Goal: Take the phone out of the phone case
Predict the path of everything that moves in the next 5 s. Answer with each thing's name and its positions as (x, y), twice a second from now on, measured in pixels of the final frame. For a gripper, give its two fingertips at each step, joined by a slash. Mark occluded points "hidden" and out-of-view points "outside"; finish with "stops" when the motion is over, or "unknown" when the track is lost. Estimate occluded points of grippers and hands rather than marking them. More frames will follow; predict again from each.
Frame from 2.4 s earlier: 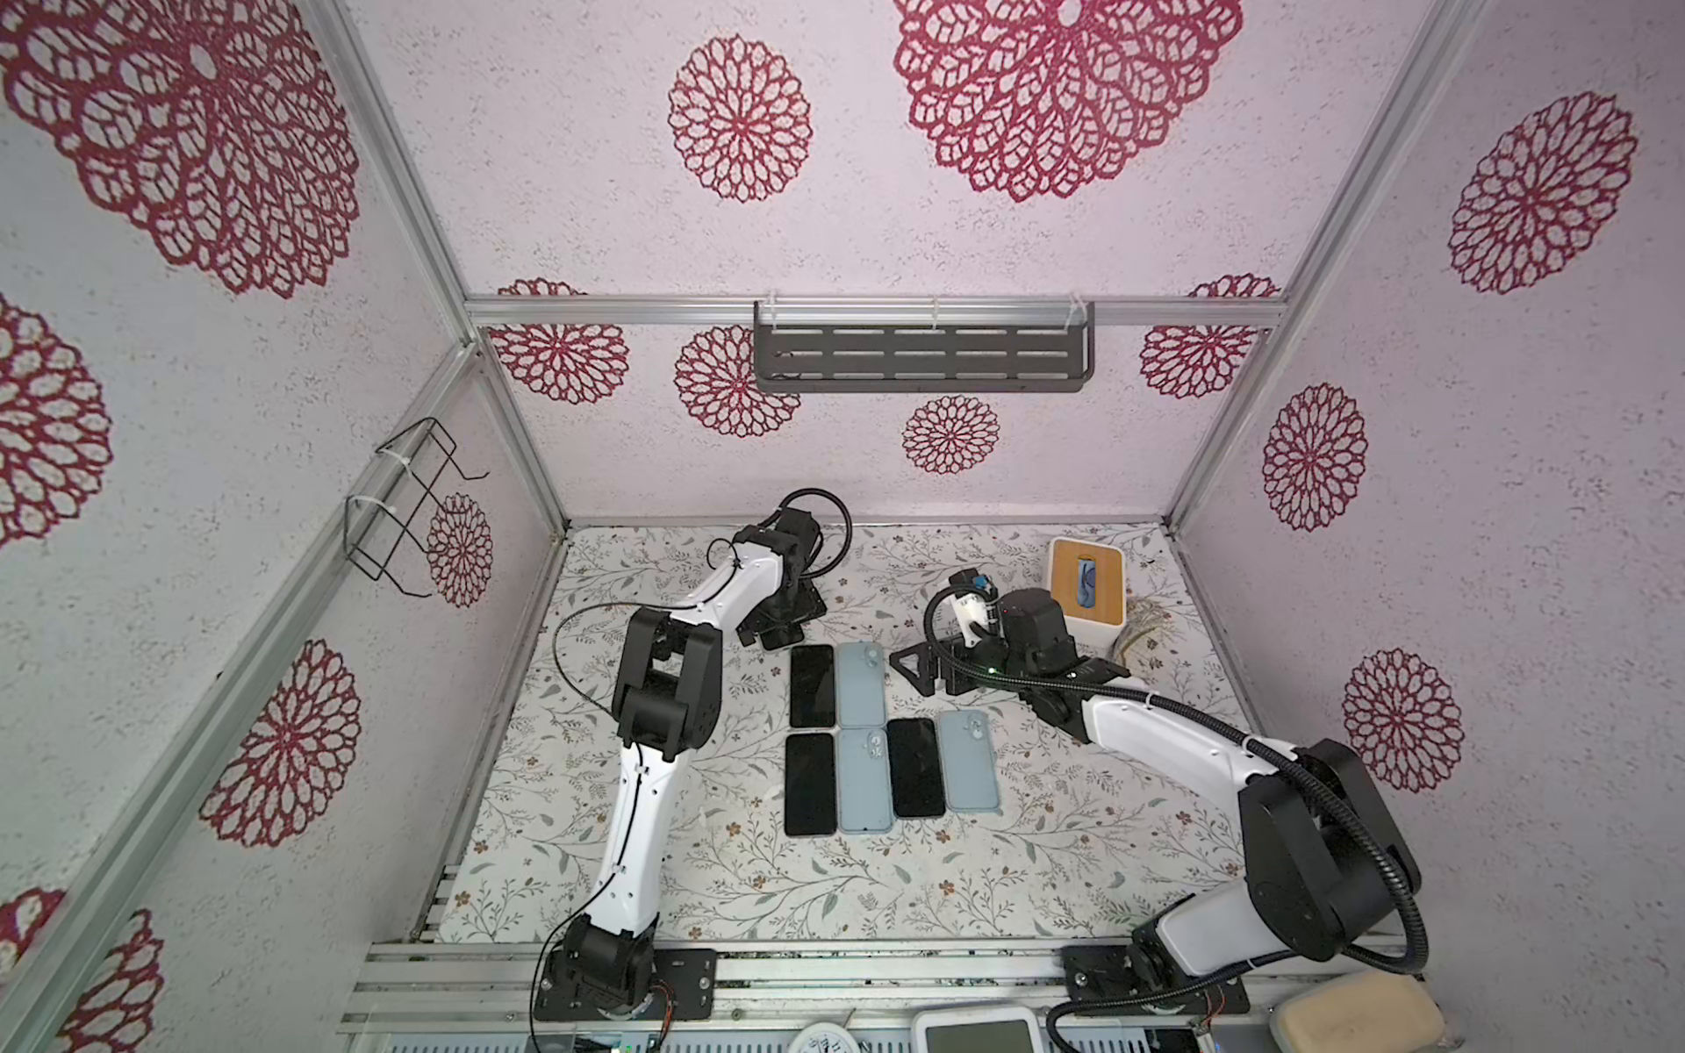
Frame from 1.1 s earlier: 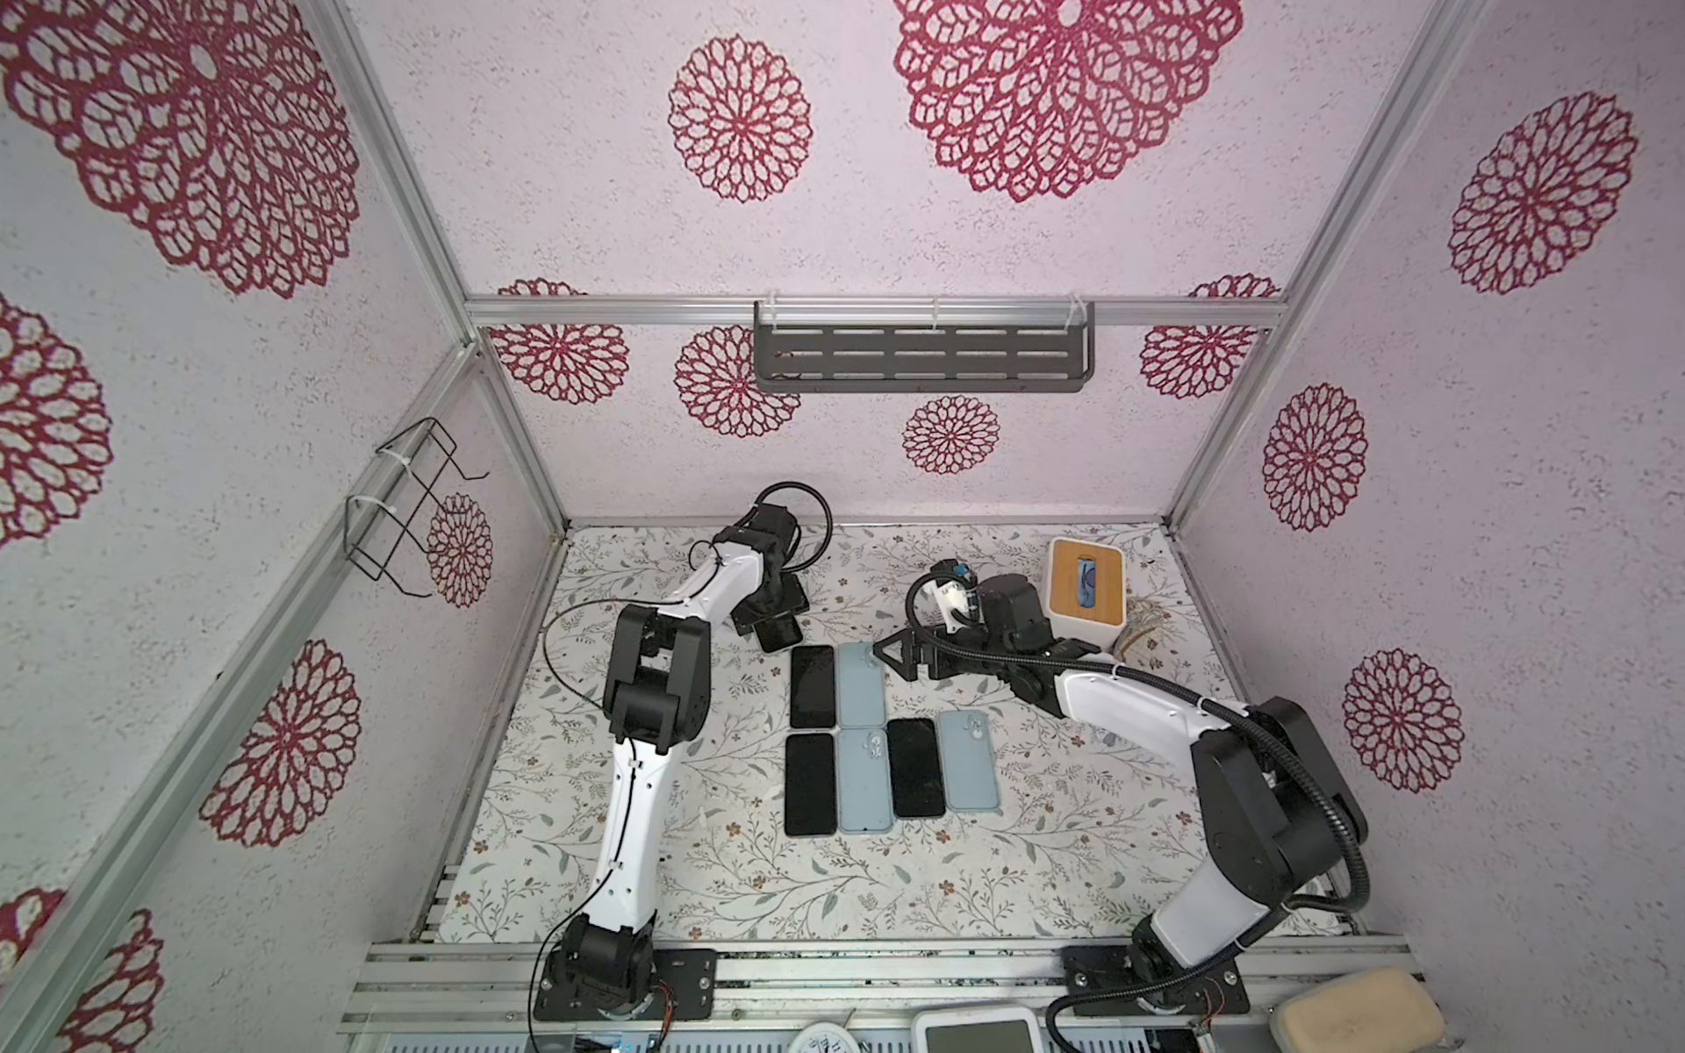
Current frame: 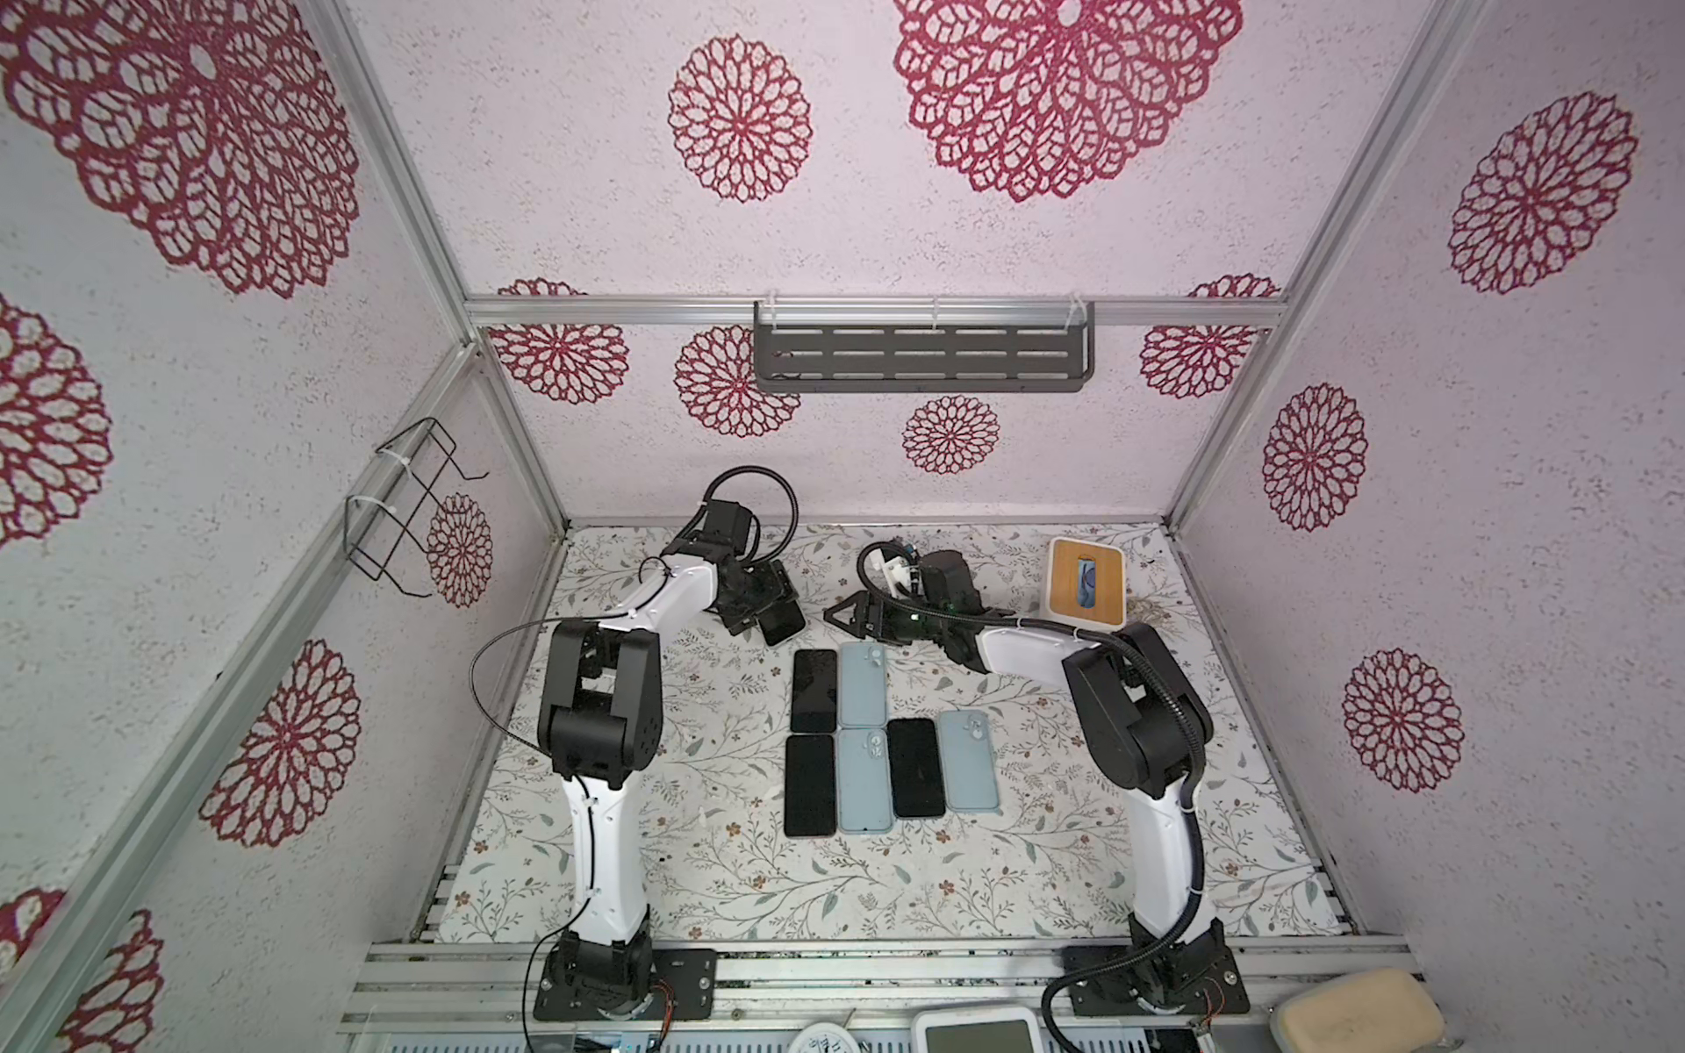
robot's left gripper: (758, 619)/(794, 594) (774, 611)/(803, 592) (733, 618)/(787, 591) (666, 549)/(728, 519) (635, 578)/(704, 551) (641, 615)/(708, 587) (668, 640)/(728, 609) (693, 656)/(740, 617) (727, 659)/(753, 612) (736, 647)/(755, 599) (747, 658)/(763, 609)
robot's right gripper: (825, 615)/(849, 621) (807, 624)/(828, 631) (820, 609)/(862, 607) (801, 638)/(846, 618) stops

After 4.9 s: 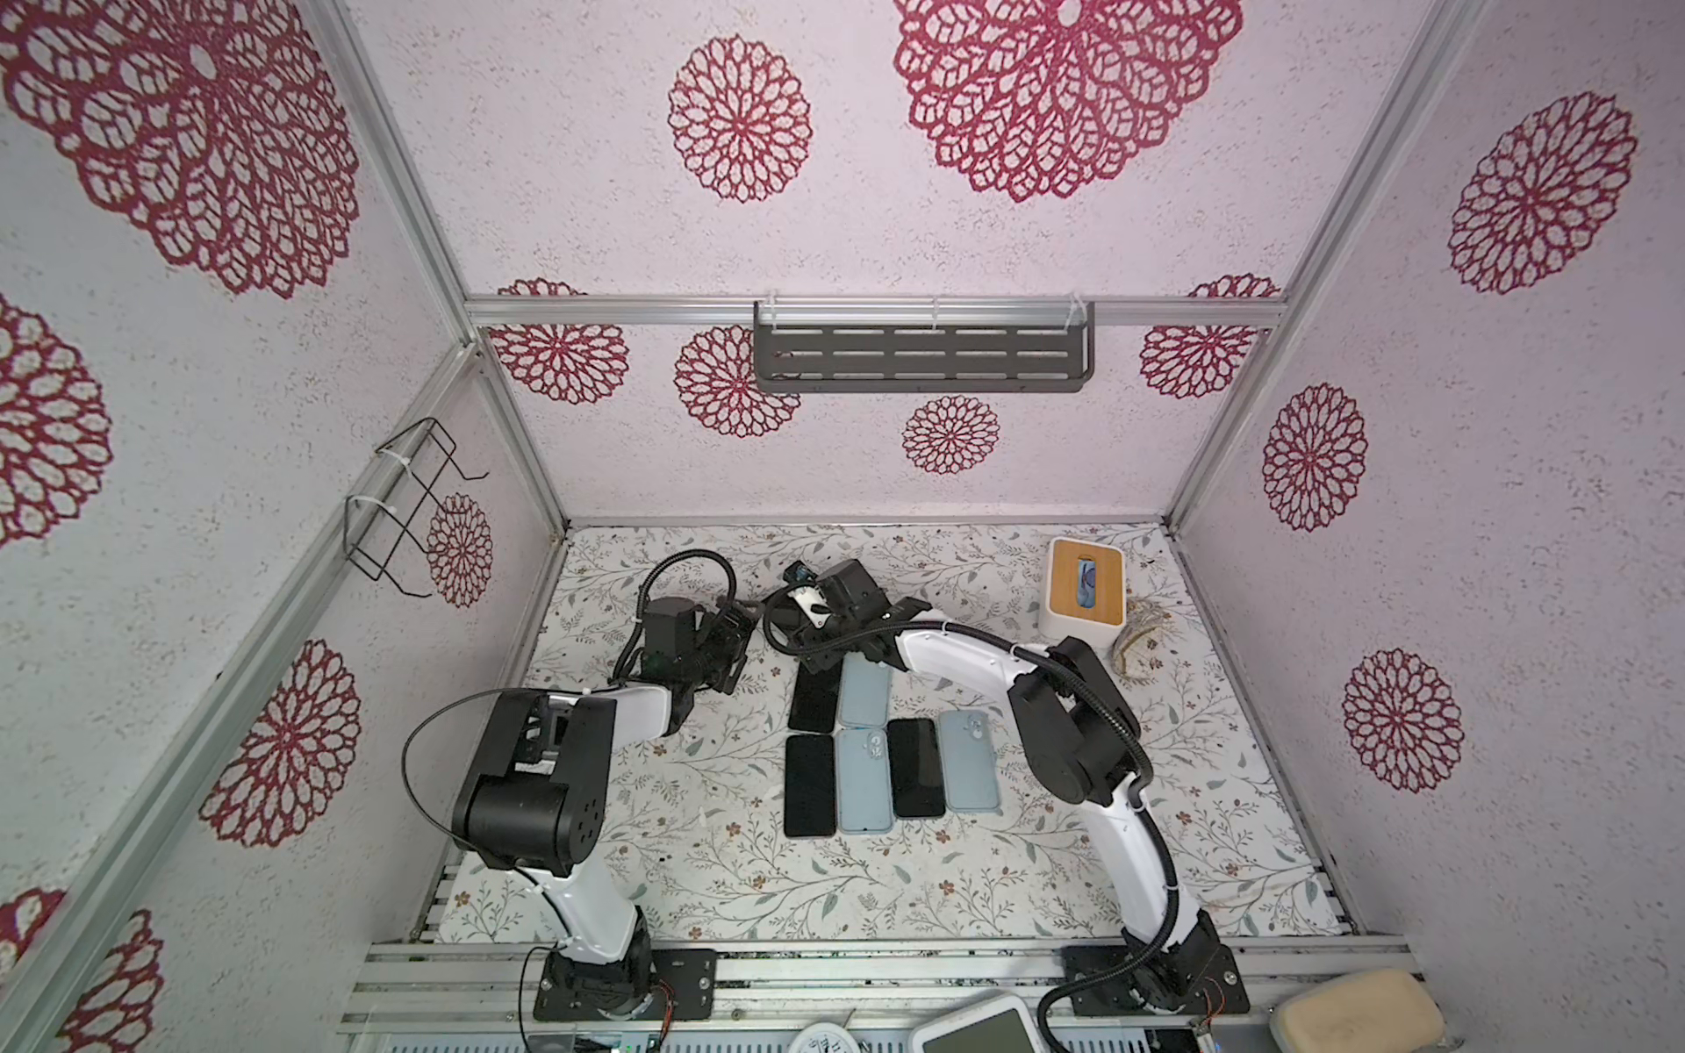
black smartphone: (785, 621) (780, 624) (776, 623) (775, 592) (799, 532) (858, 538) (866, 538) stops
light blue phone case: (785, 621) (780, 624) (776, 623) (775, 592) (799, 532) (858, 538) (866, 538) stops
robot's left gripper: (744, 655)/(760, 606) (758, 636)/(763, 606) (761, 625)/(762, 620) (746, 581)/(748, 577) (773, 510)/(777, 508) (838, 516)/(841, 515) stops
robot's right gripper: (792, 643)/(824, 616) (780, 651)/(811, 624) (775, 651)/(806, 626) (795, 636)/(835, 610) (884, 638)/(911, 623) (921, 661)/(941, 637) (923, 660)/(938, 638) (908, 638)/(911, 624) (898, 623)/(897, 614) stops

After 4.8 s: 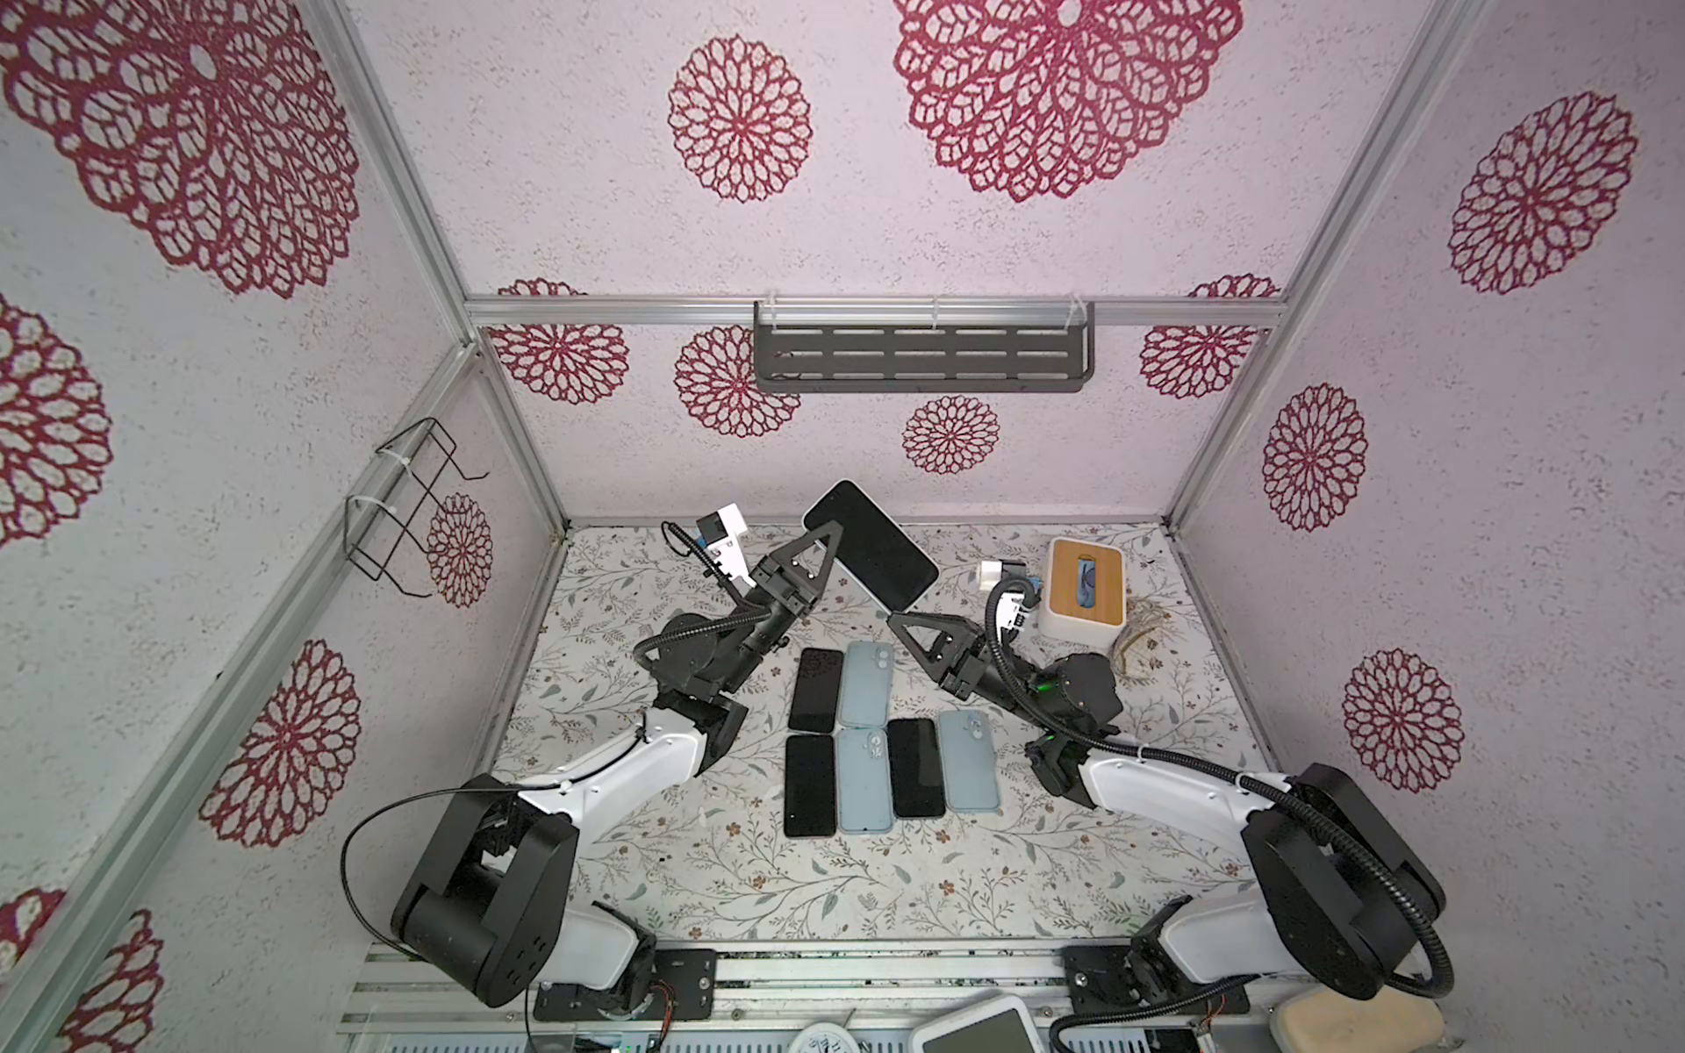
black smartphone: (871, 545) (871, 545) (867, 549) (806, 560) (810, 630) (820, 633) (830, 637) (838, 638) (840, 632) (841, 630) (849, 618)
light blue phone case: (871, 545) (871, 545) (867, 549) (806, 560) (810, 630) (820, 633) (830, 637) (838, 638) (840, 632) (841, 630) (849, 618)
robot's left gripper: (838, 528)/(837, 526) (838, 528)/(838, 526) (869, 548)/(869, 544) (783, 515)/(785, 513) (810, 598)/(813, 599) (824, 597)/(827, 598) (824, 591)/(828, 592) (835, 599)/(838, 600) (834, 591)/(837, 592) (835, 593)/(838, 594) (845, 576)/(847, 576)
robot's right gripper: (889, 620)/(889, 617) (887, 619)/(888, 616) (902, 614)/(904, 613) (926, 722)/(954, 677) (874, 719)/(879, 679) (858, 718)/(855, 687) (854, 724)/(850, 696) (853, 716)/(850, 697) (855, 721)/(852, 703) (861, 709)/(858, 694) (866, 697)/(865, 692)

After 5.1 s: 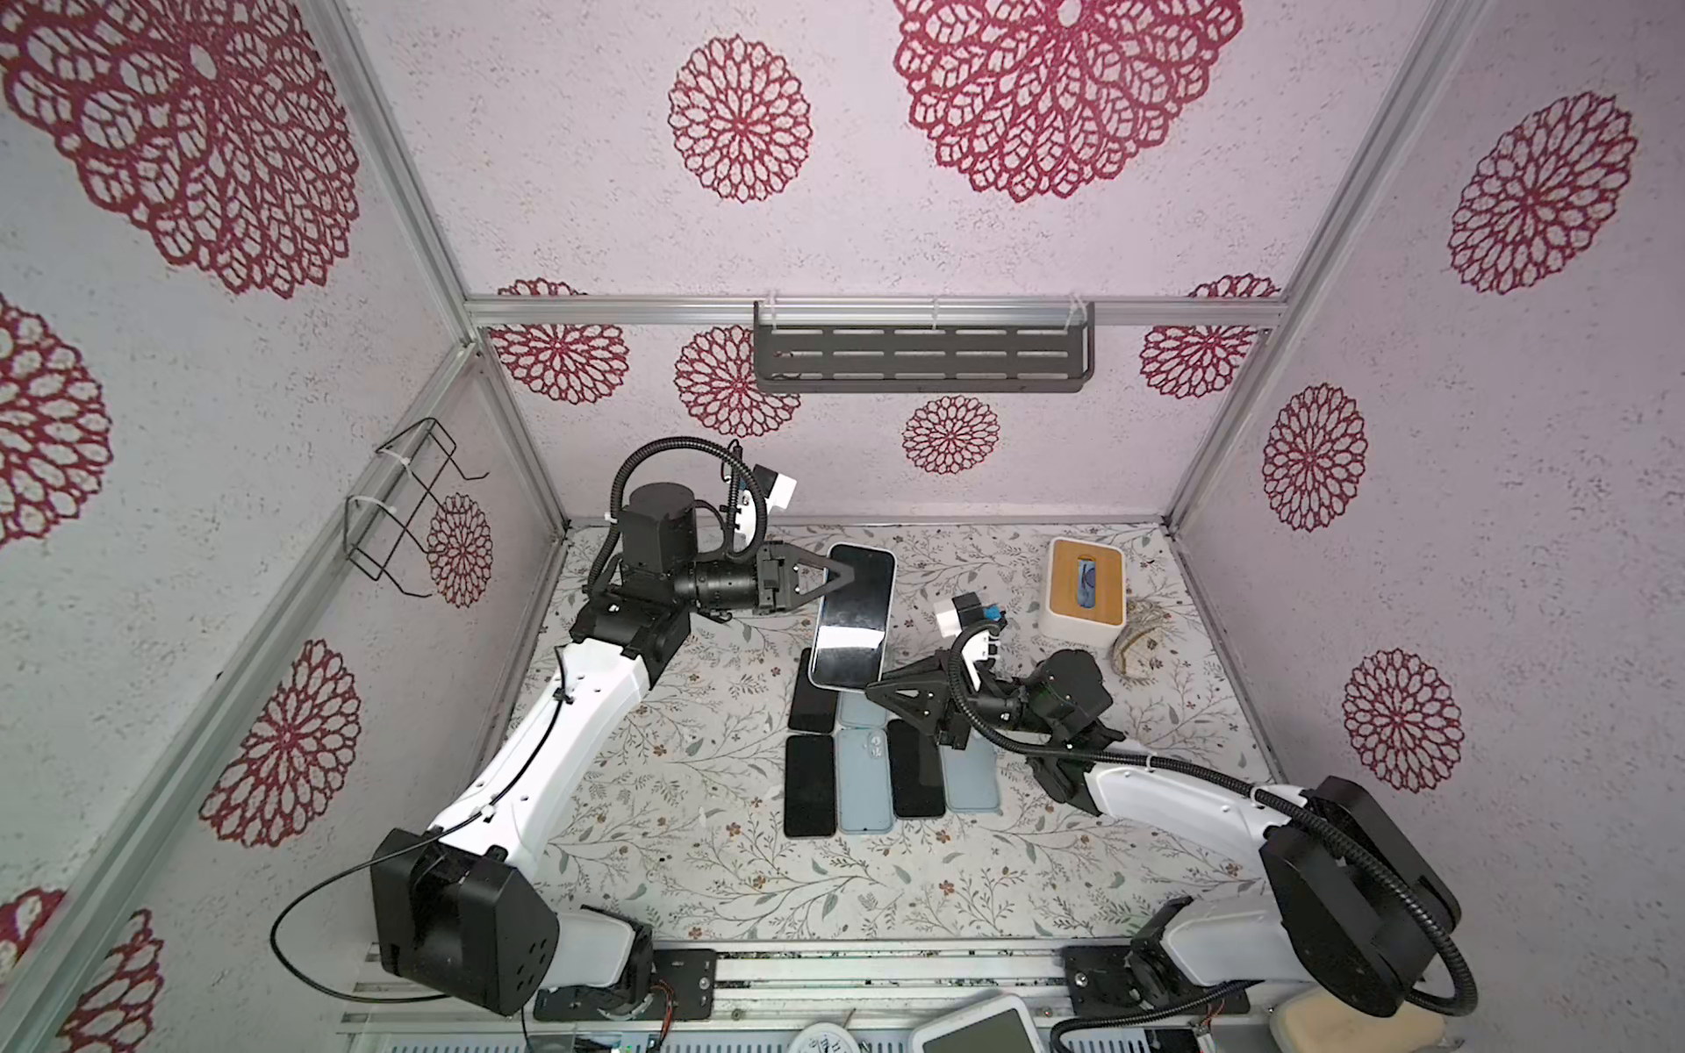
black smartphone: (850, 616) (860, 600) (866, 584) (864, 589) (871, 580) (876, 581) stops
light blue phone case: (850, 616) (860, 600) (866, 584) (864, 589) (871, 580) (876, 581) stops
robot's left gripper: (847, 573)/(849, 572) (867, 556)/(868, 553) (868, 545)/(869, 542) (851, 534)/(850, 530) (866, 535)/(866, 532) stops
robot's right gripper: (866, 695)/(865, 689) (867, 678)/(867, 671) (879, 660)/(885, 644) (909, 697)/(922, 669) (893, 679)/(895, 656) (890, 674)/(890, 653) (890, 670)/(889, 651) (894, 662)/(892, 645) stops

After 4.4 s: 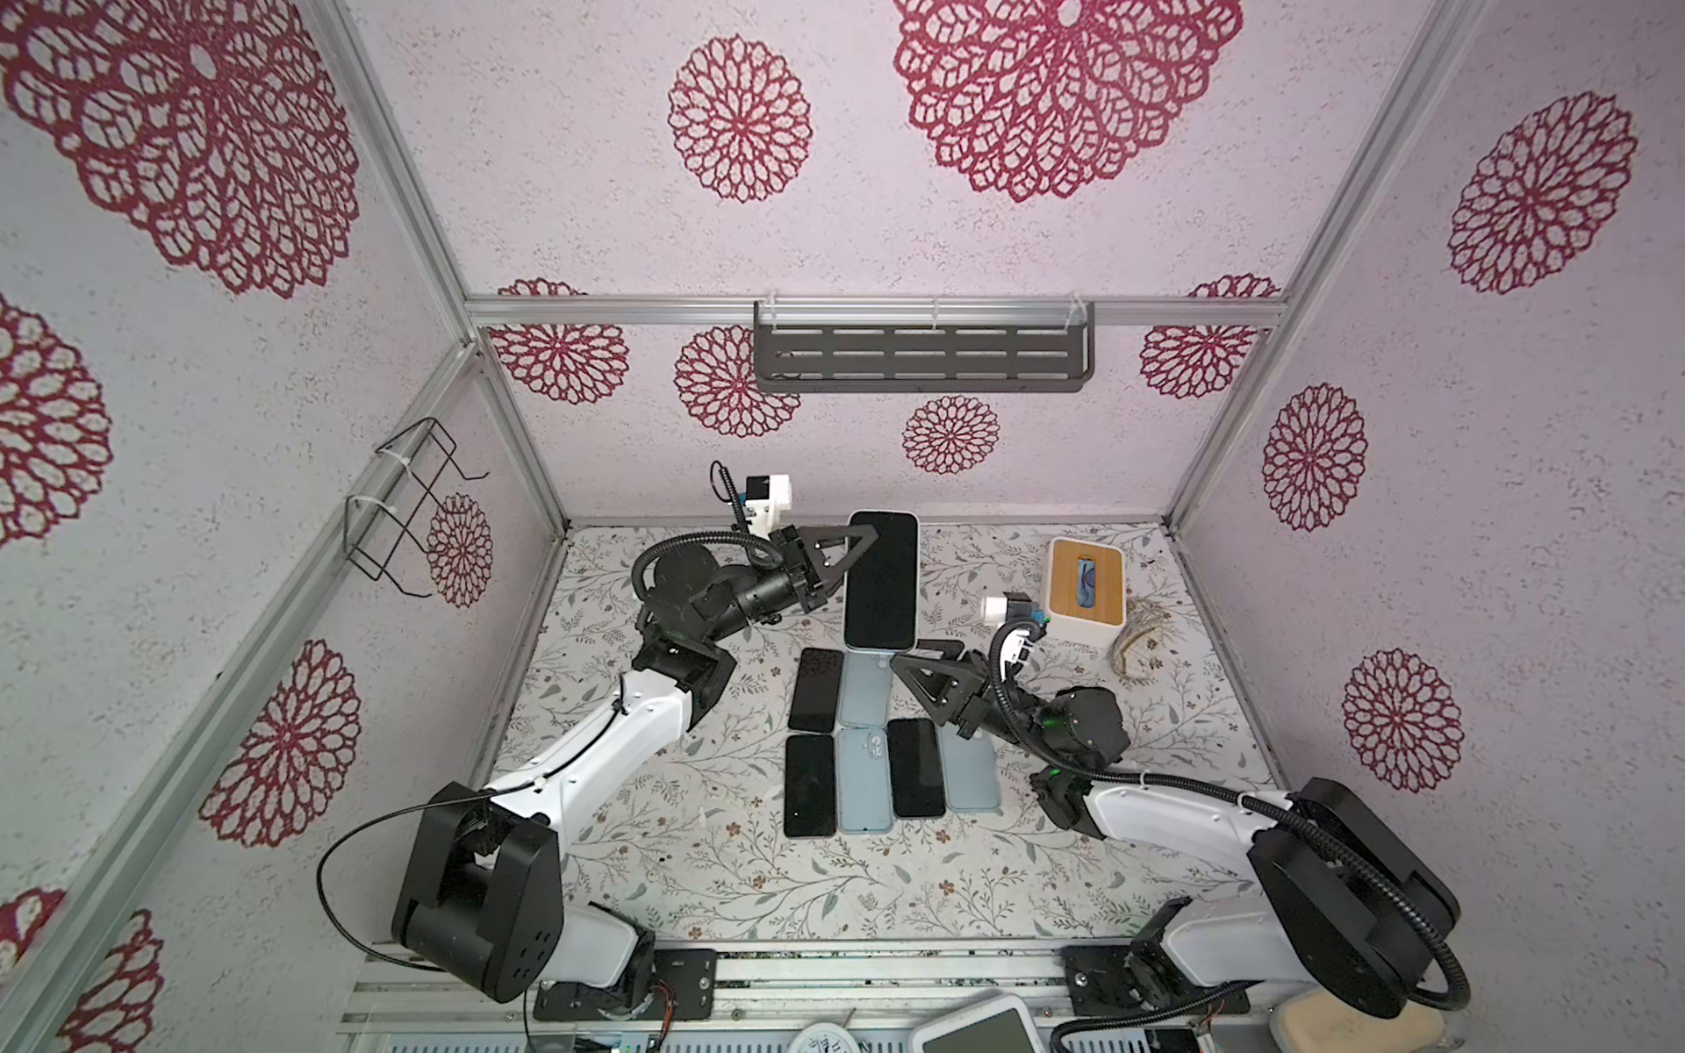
black smartphone: (879, 579) (883, 586) (886, 592) (905, 627) (929, 668) (940, 685) (946, 690) stops
light blue phone case: (879, 579) (883, 586) (886, 592) (905, 627) (929, 670) (944, 686) (956, 687) (963, 687) stops
robot's left gripper: (873, 536)/(873, 532) (874, 533)/(873, 529) (879, 550)/(879, 546) (887, 593)/(899, 578) (909, 641)/(942, 630) (924, 669)/(965, 677) (935, 693)/(972, 723) (932, 701)/(962, 733) (939, 709)/(960, 733) (953, 710)/(964, 724) (954, 707)/(959, 713)
robot's right gripper: (894, 659)/(892, 643) (895, 655)/(893, 642) (901, 647)/(899, 642) (915, 674)/(916, 674) (945, 711)/(946, 712) (954, 720)/(955, 722) stops

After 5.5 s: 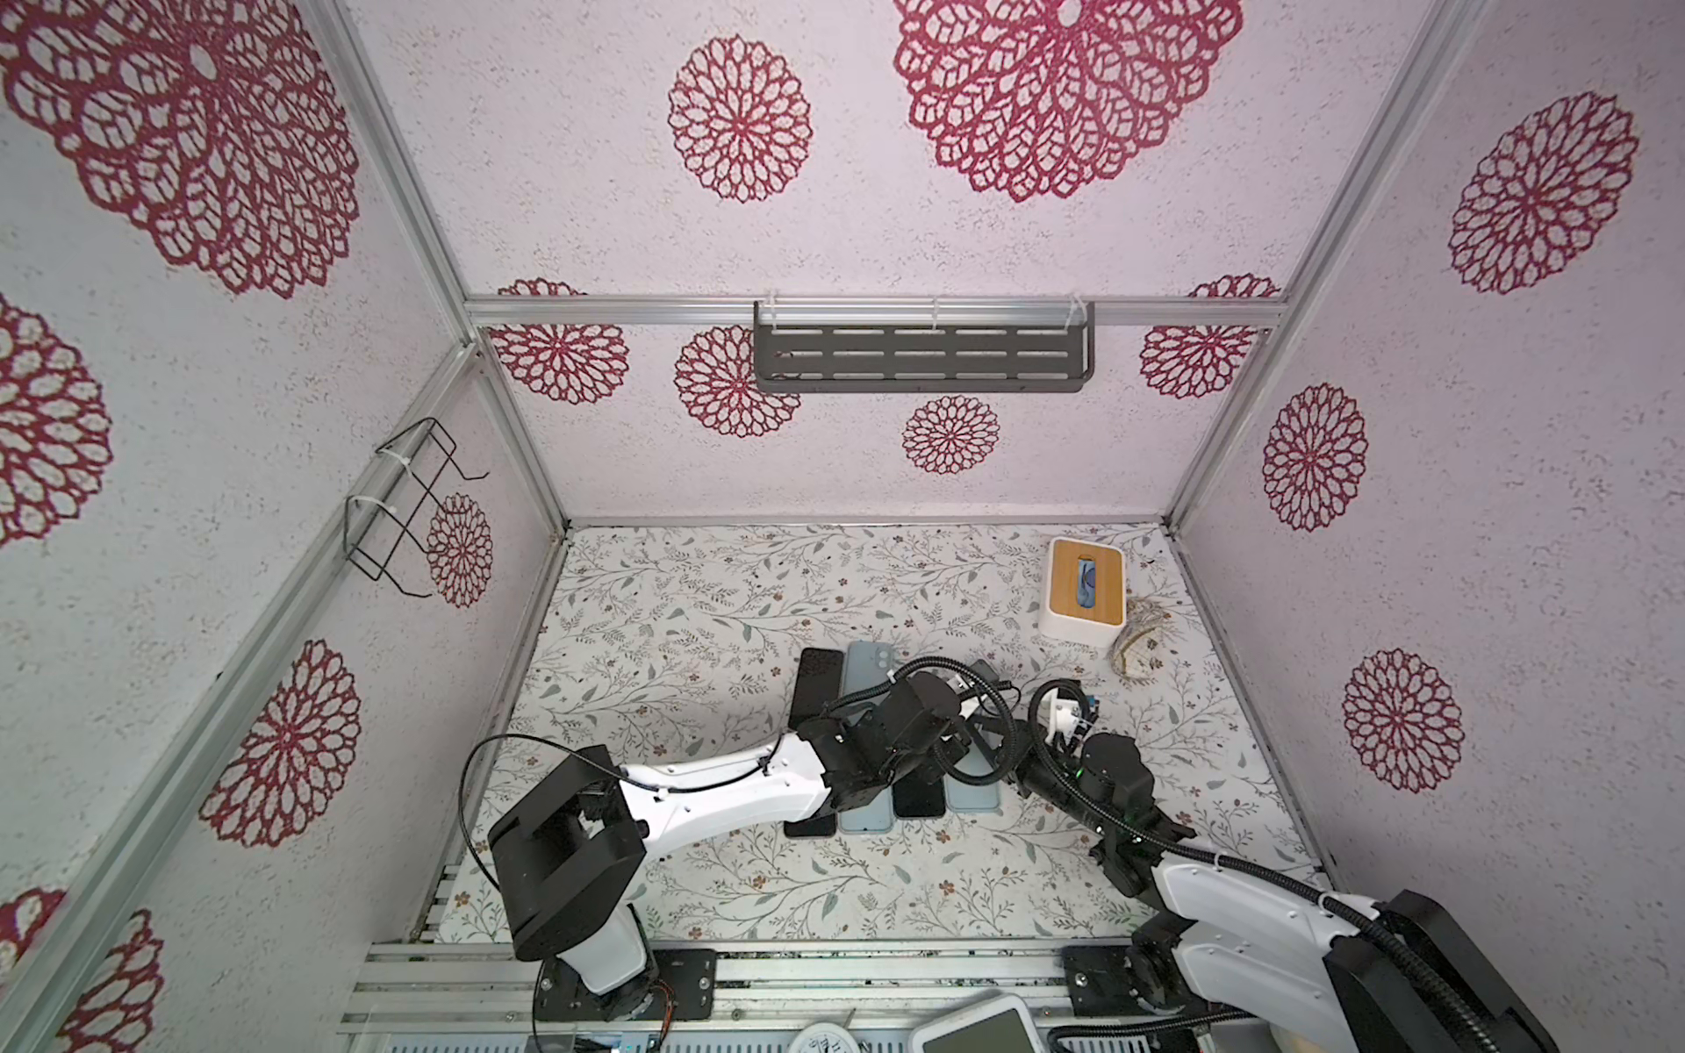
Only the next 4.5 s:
black smartphone: (945, 703) (942, 700) (937, 695) (925, 683) (920, 674) stops
light blue phone case: (972, 698) (972, 692) (977, 679) (989, 657) (981, 660) stops
robot's left gripper: (955, 710)/(959, 715) (943, 702)/(948, 707) (922, 683)/(926, 687) (916, 671)/(920, 676) (929, 683)/(931, 688) (934, 689)/(935, 694) (930, 688)/(937, 705) (921, 669)/(947, 723) (840, 606)/(903, 644) (741, 608)/(816, 619)
robot's right gripper: (963, 721)/(965, 724) (965, 723)/(966, 725) (978, 716)/(980, 719) (1002, 693)/(1005, 696) (991, 688)/(994, 691) (986, 693)/(989, 696) (990, 693)/(993, 696) (989, 673)/(992, 676) stops

